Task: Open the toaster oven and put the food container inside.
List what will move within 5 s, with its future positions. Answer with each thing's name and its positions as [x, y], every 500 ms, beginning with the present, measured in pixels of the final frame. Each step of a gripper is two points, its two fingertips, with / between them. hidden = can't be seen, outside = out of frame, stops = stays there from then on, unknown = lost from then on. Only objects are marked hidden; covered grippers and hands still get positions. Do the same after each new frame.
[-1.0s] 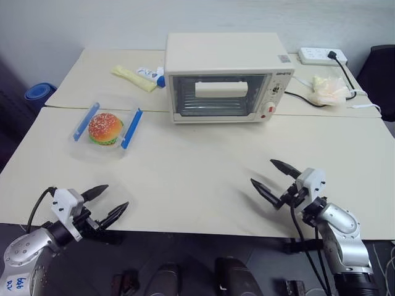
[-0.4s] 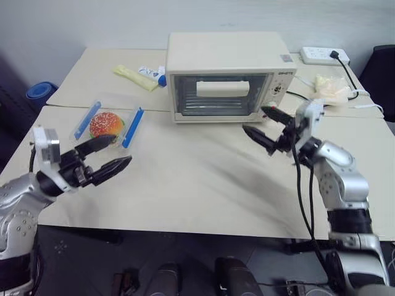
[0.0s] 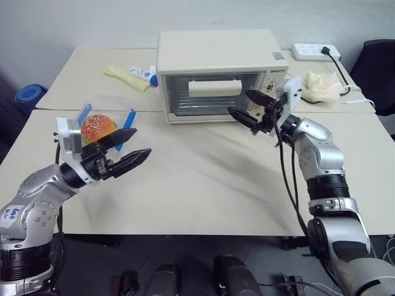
glass toaster oven door with white handle: [212, 95] [213, 103] [211, 120] [213, 131] [214, 142] [216, 144] stops
clear blue-latched food container with toy burger: [101, 129] [101, 129] [100, 129] [103, 128] [107, 128] [108, 127] [109, 127] [110, 127] [111, 126] [119, 128] [134, 135]
left gripper: [137, 129]/[152, 149] [138, 120]/[155, 139] [156, 102]/[159, 105] [168, 122]/[171, 124] [181, 142]/[183, 144] [166, 143]/[167, 146] [134, 137]/[136, 141] [102, 131]/[104, 135] [96, 135]/[98, 138] [90, 134]/[92, 137] [102, 128]/[103, 131]
right gripper: [245, 92]/[227, 108] [240, 104]/[222, 125] [233, 126]/[218, 150] [258, 141]/[240, 163] [283, 155]/[263, 176] [279, 155]/[261, 178] [266, 152]/[250, 178] [252, 149]/[239, 178] [251, 147]/[236, 176] [252, 147]/[237, 175] [256, 150]/[240, 177]

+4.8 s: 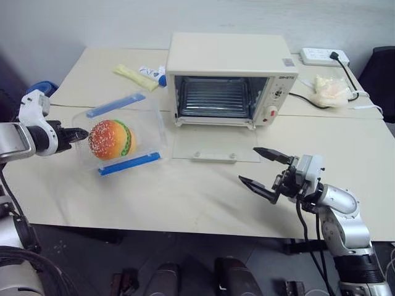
glass toaster oven door with white handle: [217, 144] [216, 144] [216, 144] [215, 144] [218, 144] [218, 144] [215, 143] [212, 142] [211, 138] [212, 117] [214, 96]
clear blue-latched food container with toy burger: [120, 135] [154, 134] [187, 132] [214, 131] [217, 131] [218, 122] [216, 105] [213, 97] stops
left gripper: [87, 131]/[89, 134] [123, 123]/[125, 127] [160, 115]/[161, 119] [191, 106]/[192, 110] [171, 139]/[173, 143] [177, 145]/[179, 148] [186, 123]/[188, 126] [170, 120]/[173, 124] [147, 136]/[154, 146] [144, 122]/[155, 137] [142, 109]/[155, 128]
right gripper: [253, 149]/[238, 176] [259, 153]/[242, 179] [265, 157]/[246, 181] [271, 160]/[250, 183] [249, 164]/[242, 173] [237, 150]/[235, 153] [230, 124]/[229, 126] [236, 119]/[235, 122] [259, 126]/[257, 128] [260, 113]/[258, 116] [261, 101]/[259, 104]

